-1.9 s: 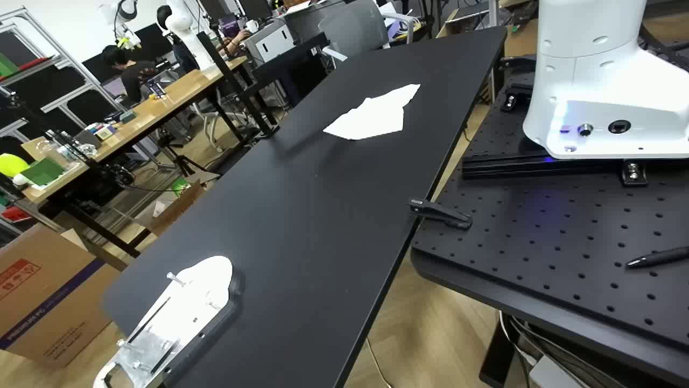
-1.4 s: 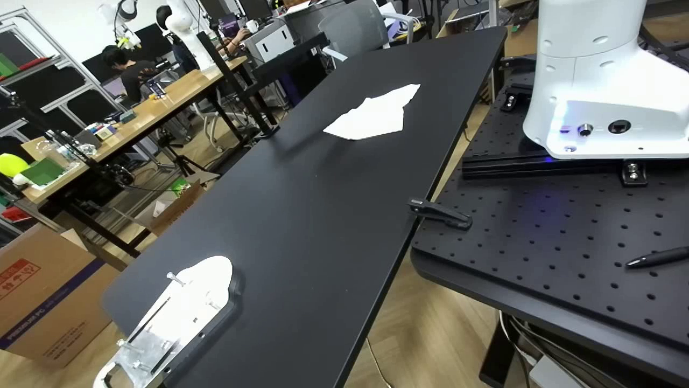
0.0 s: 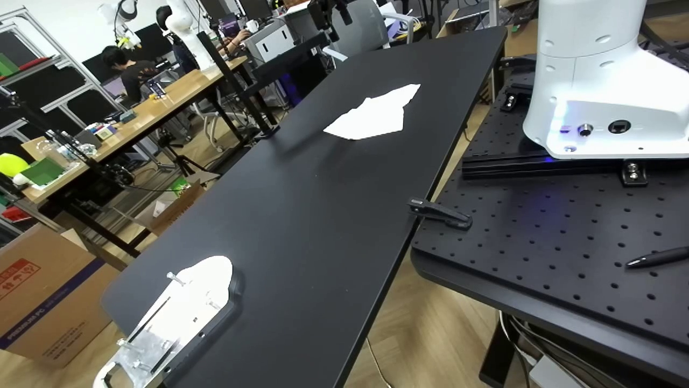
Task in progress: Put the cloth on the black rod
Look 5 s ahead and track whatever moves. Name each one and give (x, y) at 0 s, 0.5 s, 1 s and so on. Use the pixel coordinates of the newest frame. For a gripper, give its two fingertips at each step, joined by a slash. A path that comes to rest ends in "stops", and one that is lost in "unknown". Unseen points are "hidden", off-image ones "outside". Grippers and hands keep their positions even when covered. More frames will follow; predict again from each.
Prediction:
white cloth: (374, 115) (374, 115) (374, 115) (374, 115) (374, 115) (374, 115) (373, 115) (366, 115) (360, 112) (351, 81) (342, 56)
black two-finger gripper: (335, 40)/(349, 23) (335, 41)/(347, 24) (332, 64)/(339, 42) (342, 73)/(349, 53) (358, 87)/(362, 69) (381, 101)/(380, 86) (379, 109)/(378, 101) (372, 110)/(371, 105) (360, 96)/(359, 92) (342, 60)/(342, 56) (332, 33)/(332, 29)

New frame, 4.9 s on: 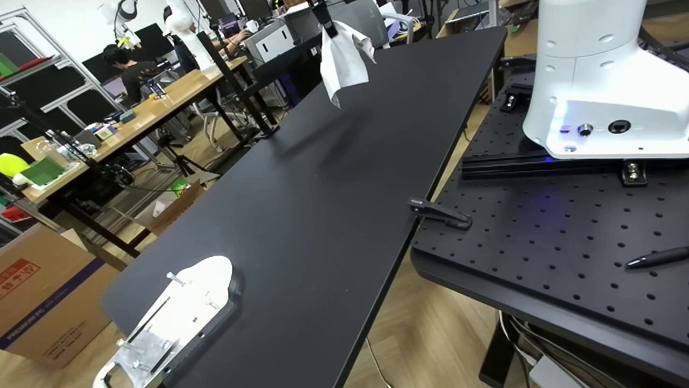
white cloth: (343, 59) (337, 46) (325, 21) (320, 3) (326, 3) (328, 8) (330, 22) (331, 47) (325, 49) (331, 73) (346, 105)
black two-finger gripper: (334, 37)/(334, 32) (327, 23)/(327, 19) outside outside outside outside outside (325, 31)/(328, 26) (312, 27)/(316, 17) (296, 20)/(301, 6) (290, 13)/(296, 1)

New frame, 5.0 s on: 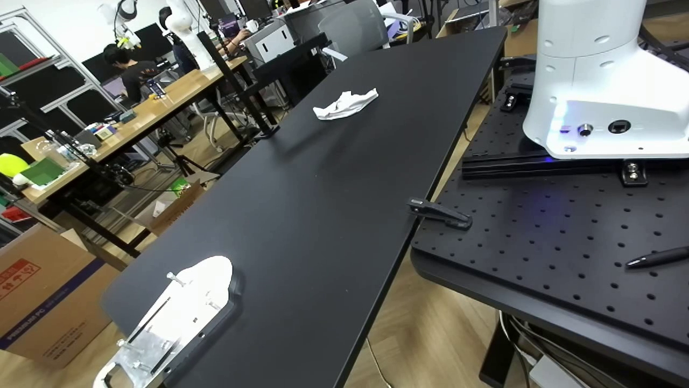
black two-finger gripper: (290, 13)/(296, 1) outside outside outside (328, 65)/(329, 43) (336, 74)/(338, 54) (348, 88)/(349, 72) (357, 98)/(355, 85) (364, 107)/(360, 98) (354, 101)/(352, 96) (336, 83)/(335, 78)

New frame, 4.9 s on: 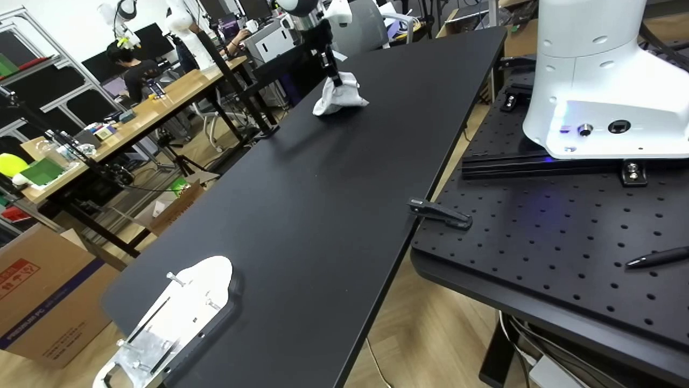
white cloth: (339, 95) (329, 83) (320, 70) (308, 43) (309, 16) (316, 12) (312, 18) (308, 23) (308, 27) (310, 31) (312, 35)
black two-finger gripper: (338, 86)/(337, 81) (324, 64)/(323, 59) (310, 41)/(310, 37) (303, 29)/(303, 25) outside outside outside outside (286, 20)/(288, 14) (292, 26)/(296, 17) (298, 32)/(304, 20)

